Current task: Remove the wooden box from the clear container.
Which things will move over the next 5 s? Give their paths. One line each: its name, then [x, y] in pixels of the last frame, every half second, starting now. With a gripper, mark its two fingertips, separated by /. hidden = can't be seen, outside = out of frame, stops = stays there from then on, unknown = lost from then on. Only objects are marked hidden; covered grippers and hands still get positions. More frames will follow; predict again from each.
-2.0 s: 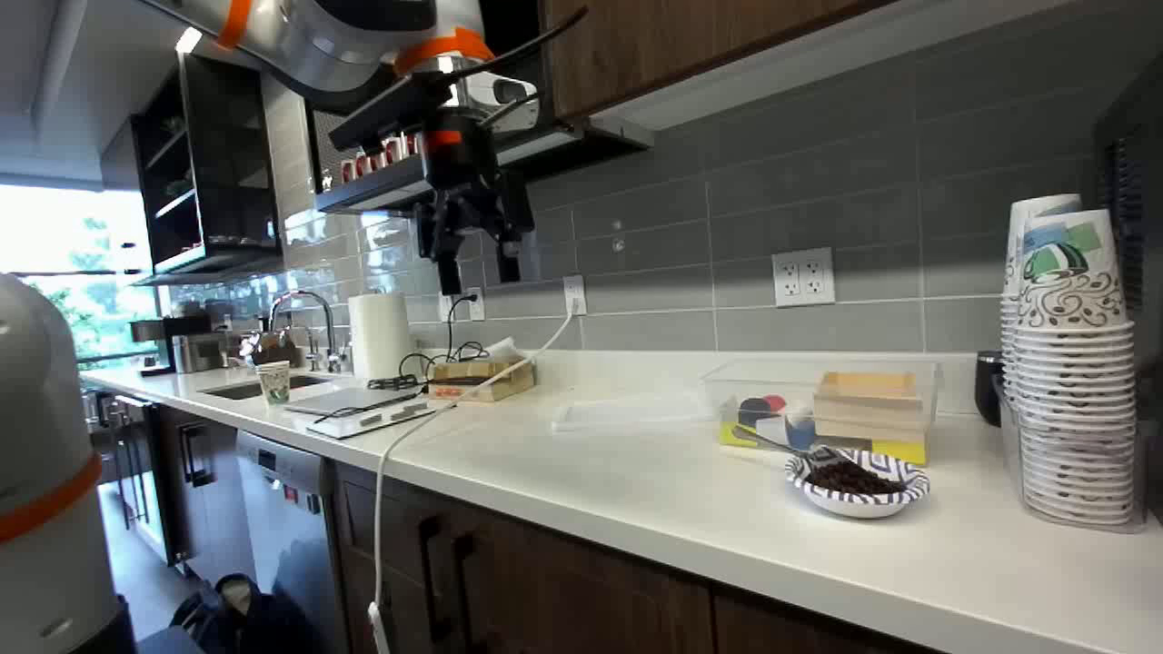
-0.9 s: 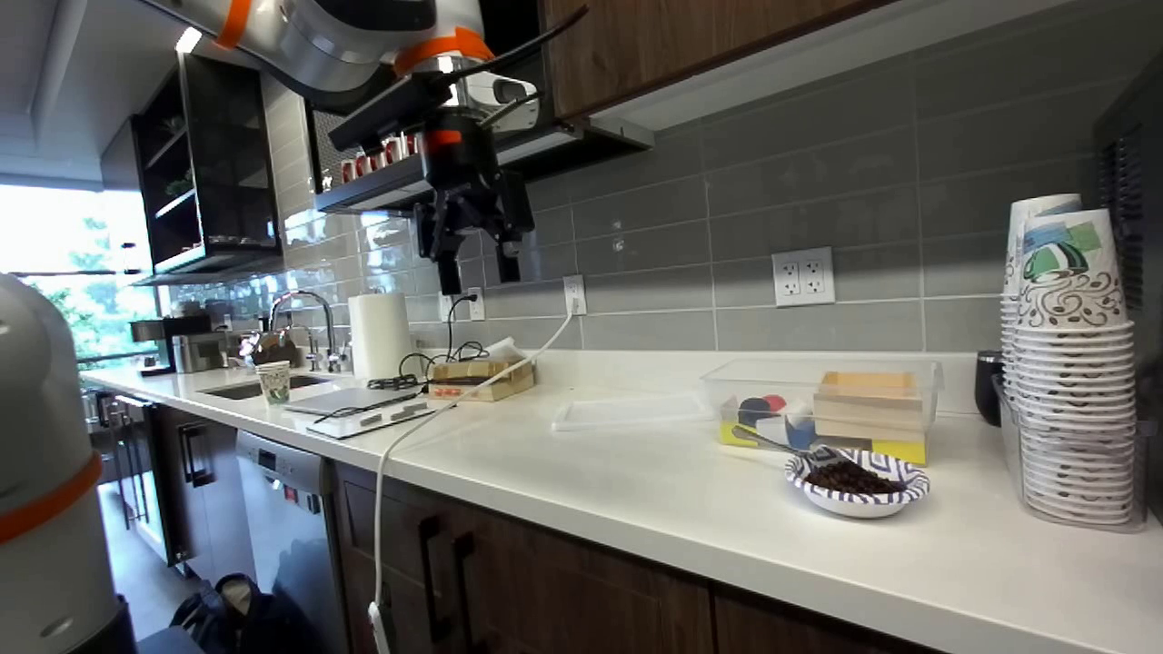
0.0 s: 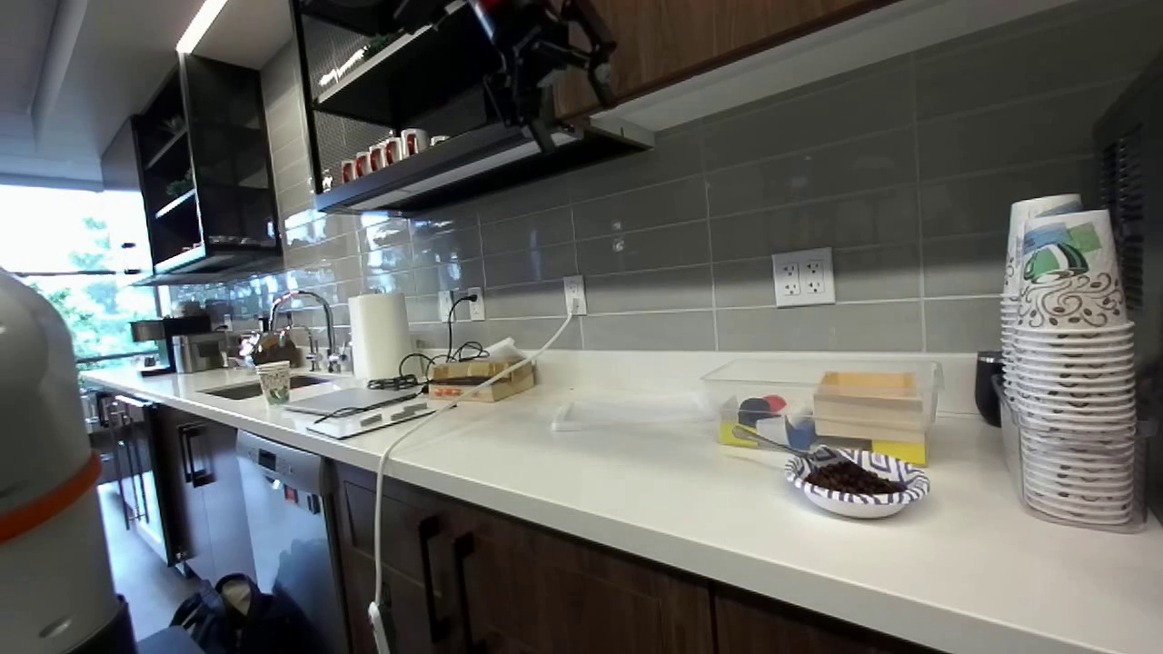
gripper: [613, 109]/[555, 152] [725, 105]/[663, 145] [779, 168]/[717, 194] [828, 230]/[764, 248] [827, 277]/[765, 286] [827, 273]/[766, 282] [834, 294]/[772, 302] [842, 316]/[779, 324] [844, 346]/[780, 354] [848, 362]/[784, 371] [838, 366]/[776, 372]

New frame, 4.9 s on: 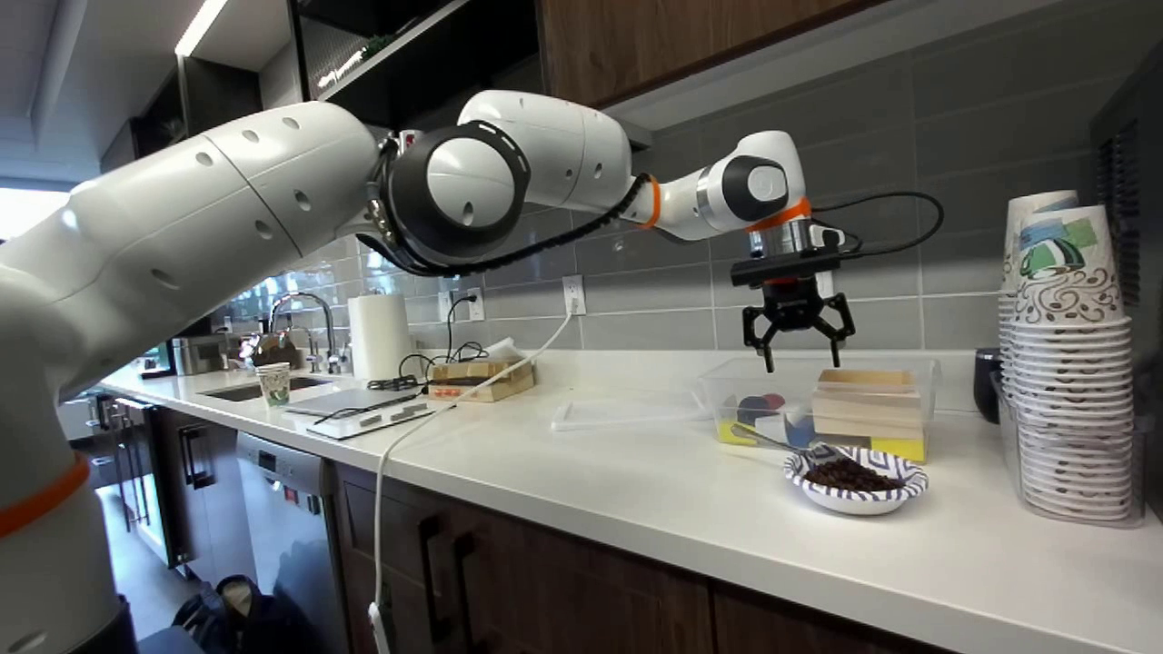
wooden box: [869, 407] [869, 407] [869, 407] [868, 405] [868, 398] [867, 380] [855, 365] [845, 358] [832, 347] [814, 337] [804, 339]
gripper: [838, 366]/[776, 372] [842, 374]/[782, 377] [836, 388]/[794, 389] [822, 401]/[814, 401] [823, 396]/[819, 396] [824, 380]/[820, 380] [808, 364]/[804, 365] [800, 358]/[796, 359] [788, 350]/[784, 350] [770, 338]/[766, 338] [759, 341]/[755, 342]

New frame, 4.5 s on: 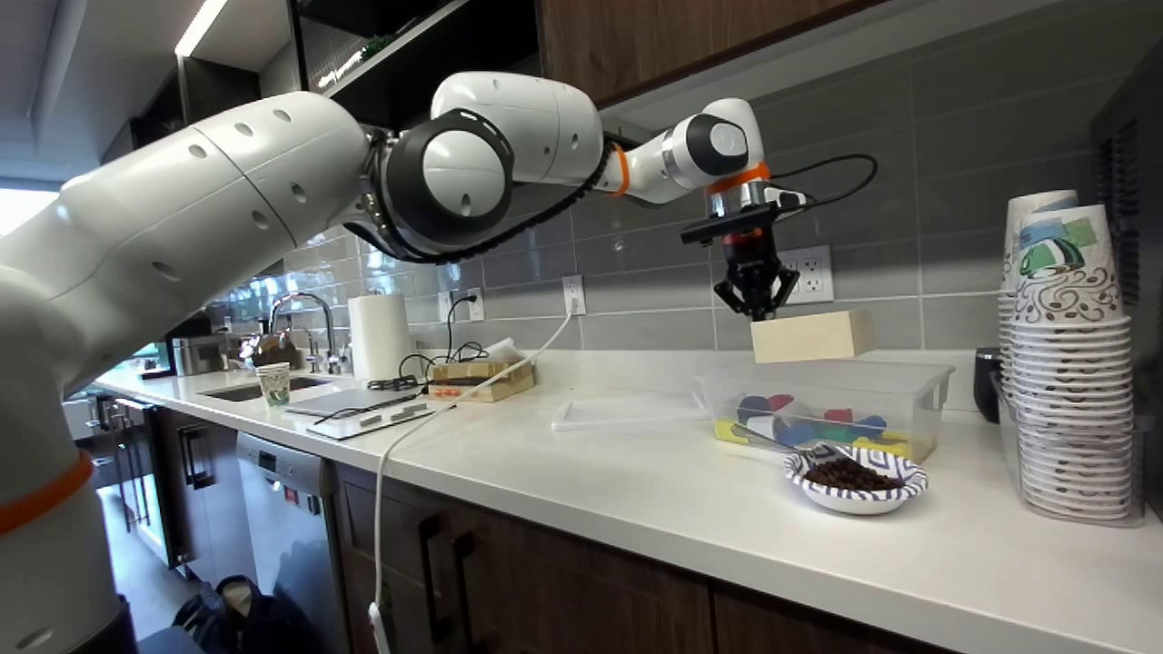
wooden box: [812, 336] [804, 339] [795, 341] [786, 345] [772, 353] [751, 358] [716, 356] [686, 360] [668, 365] [660, 375] [657, 388]
gripper: [769, 337]/[765, 338] [758, 342]/[754, 342] [750, 342]/[747, 342] [744, 341]/[741, 341] [734, 353]/[730, 353] [707, 352]/[703, 352] [672, 352]/[668, 353] [650, 363]/[647, 364] [632, 369]/[628, 370] [623, 376]/[619, 378] [616, 400]/[613, 401]

